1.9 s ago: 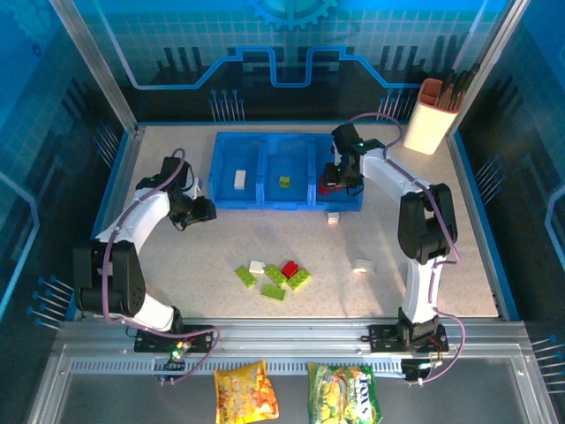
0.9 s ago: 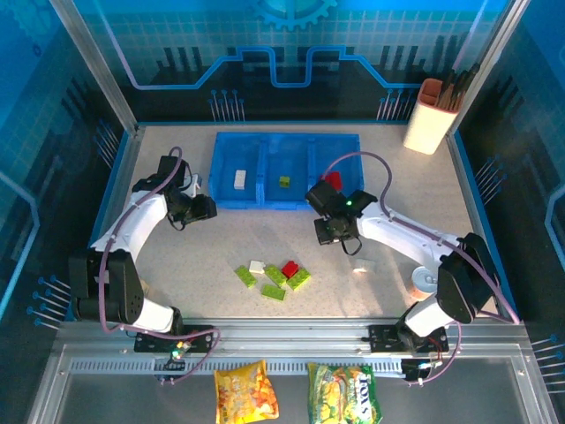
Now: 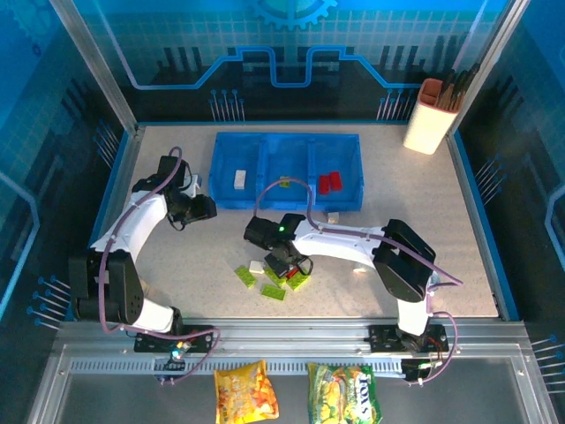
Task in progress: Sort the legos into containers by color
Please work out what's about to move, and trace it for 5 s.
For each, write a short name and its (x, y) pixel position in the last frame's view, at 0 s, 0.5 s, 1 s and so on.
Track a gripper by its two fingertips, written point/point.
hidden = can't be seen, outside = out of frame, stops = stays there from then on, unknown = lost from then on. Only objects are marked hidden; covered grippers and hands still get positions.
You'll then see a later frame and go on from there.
red lego brick: (290, 269) (290, 270) (290, 270) (290, 270) (292, 267) (313, 246) (325, 221) (327, 197) (329, 173) (327, 167) (324, 165)
robot's right gripper: (282, 269)/(295, 259) (283, 274)/(296, 263) (285, 273)/(296, 263) (287, 271)/(297, 262) (290, 269)/(299, 261) (308, 247)/(318, 240) (337, 220)/(349, 215) (335, 189)/(347, 187) (325, 173)/(336, 171) (323, 161)/(333, 161) (321, 162)/(335, 162)

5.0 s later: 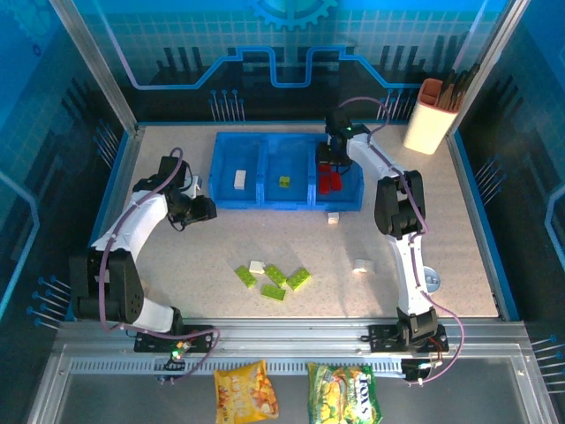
short white lego brick: (257, 267) (257, 267) (257, 267) (257, 267) (257, 267) (257, 267) (257, 267) (257, 267) (256, 265) (252, 255) (238, 234)
robot's left gripper: (200, 219)/(213, 215) (200, 219)/(213, 215) (207, 222)/(220, 219) (226, 230)/(240, 230) (245, 248)/(261, 250) (245, 263)/(262, 266) (247, 264)/(265, 267) (250, 265)/(264, 267) (250, 262)/(263, 265) (246, 253)/(259, 255) (232, 233)/(245, 233)
robot's right gripper: (321, 162)/(335, 162) (324, 158)/(339, 158) (330, 186)/(346, 186) (334, 207)/(350, 206) (343, 218)/(359, 217) (344, 218)/(361, 217) (344, 219)/(360, 218) (344, 219)/(360, 218) (344, 219)/(361, 218) (346, 220)/(363, 218) (350, 220)/(367, 219)

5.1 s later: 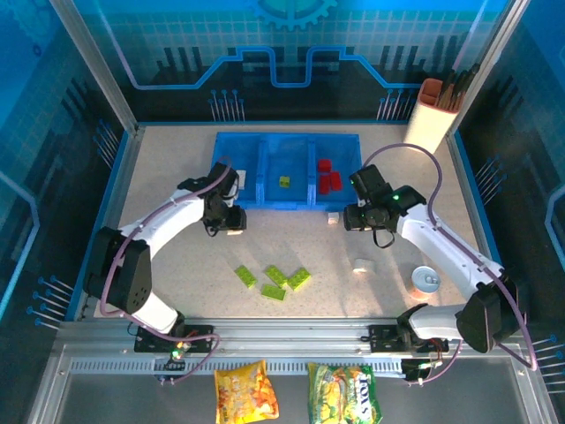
short white lego brick: (235, 229) (230, 199) (238, 187) (245, 188) (249, 195) stops
robot's left gripper: (227, 227)/(240, 226) (222, 197)/(235, 195) (231, 184)/(244, 182) (237, 188)/(250, 185) (236, 191)/(250, 188) (228, 193)/(243, 189) (214, 202)/(231, 201) (209, 220)/(226, 220) (207, 217)/(224, 217) stops
robot's right gripper: (351, 220)/(368, 219) (355, 225)/(372, 223) (360, 228)/(377, 226) (362, 230)/(380, 229) (362, 230)/(380, 229) (363, 243)/(381, 242) (361, 256)/(385, 257) (356, 259)/(384, 261) (342, 256)/(368, 256) (345, 262)/(371, 263) (340, 274)/(367, 273)

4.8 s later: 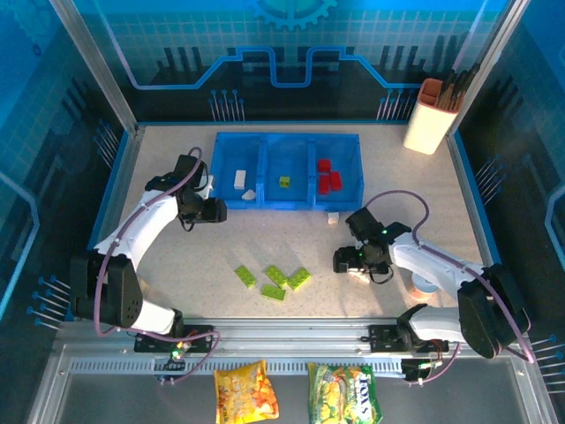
long white lego brick: (359, 274) (359, 276) (356, 278) (351, 280) (347, 281) (331, 266) (317, 250) hidden hidden hidden hidden
robot's left gripper: (205, 217)/(222, 217) (205, 217)/(221, 217) (205, 217)/(222, 217) (207, 218)/(223, 217) (207, 218)/(223, 218) (207, 218)/(223, 217) (206, 213)/(222, 213) (202, 208)/(218, 207) stops
robot's right gripper: (341, 267)/(368, 268) (343, 276)/(370, 274) (341, 272)/(372, 270) (339, 284)/(361, 280) (340, 282)/(352, 280) (337, 272)/(347, 270) (304, 248)/(313, 245) (263, 234)/(271, 230) (233, 216)/(241, 212) (221, 192)/(230, 190) (214, 188)/(222, 185)

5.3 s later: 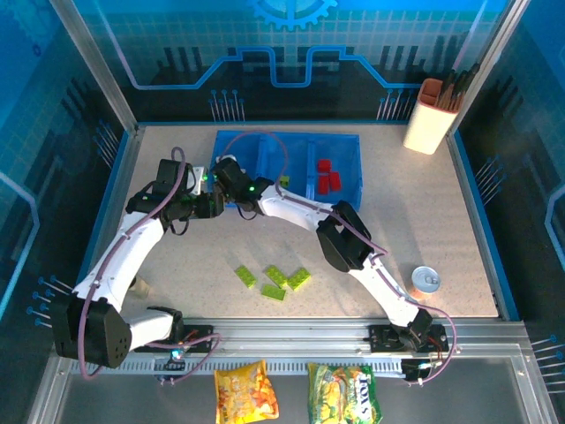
robot's right gripper: (219, 189)/(227, 187) (225, 194)/(236, 191) (223, 190)/(236, 186) (248, 203)/(262, 198) (270, 240)/(284, 234) (273, 266)/(286, 257) (274, 277)/(285, 268) (273, 278)/(283, 270) (271, 282)/(282, 274) (272, 280)/(279, 275) (273, 274)/(280, 270)

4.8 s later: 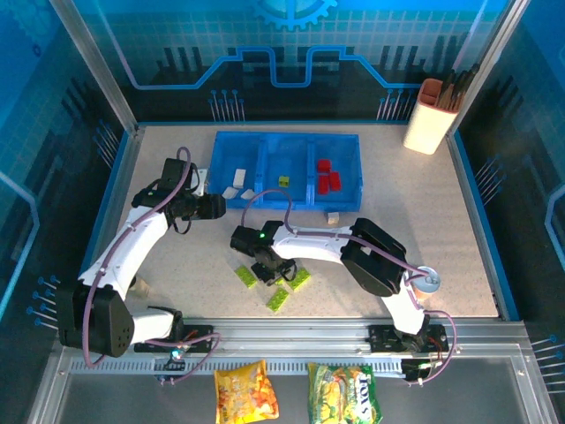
green lego brick: (274, 276) (278, 254) (278, 206) (279, 186) (285, 185) (290, 188) stops
robot's left gripper: (206, 208)/(222, 207) (206, 208)/(222, 207) (207, 208)/(223, 208) (210, 211)/(226, 210) (211, 212)/(227, 211) (211, 212)/(227, 211) (211, 212)/(227, 211) (215, 218)/(232, 217) (224, 238)/(244, 238) (228, 275)/(250, 273) (238, 278)/(258, 276)
robot's right gripper: (273, 279)/(279, 274) (276, 255)/(282, 252) (272, 208)/(279, 206) (276, 187)/(283, 186) (287, 189)/(294, 188) (290, 188)/(298, 188) (290, 187)/(300, 187) (287, 187)/(299, 186) (309, 215)/(321, 214) (321, 225)/(334, 224) (329, 226)/(342, 225)

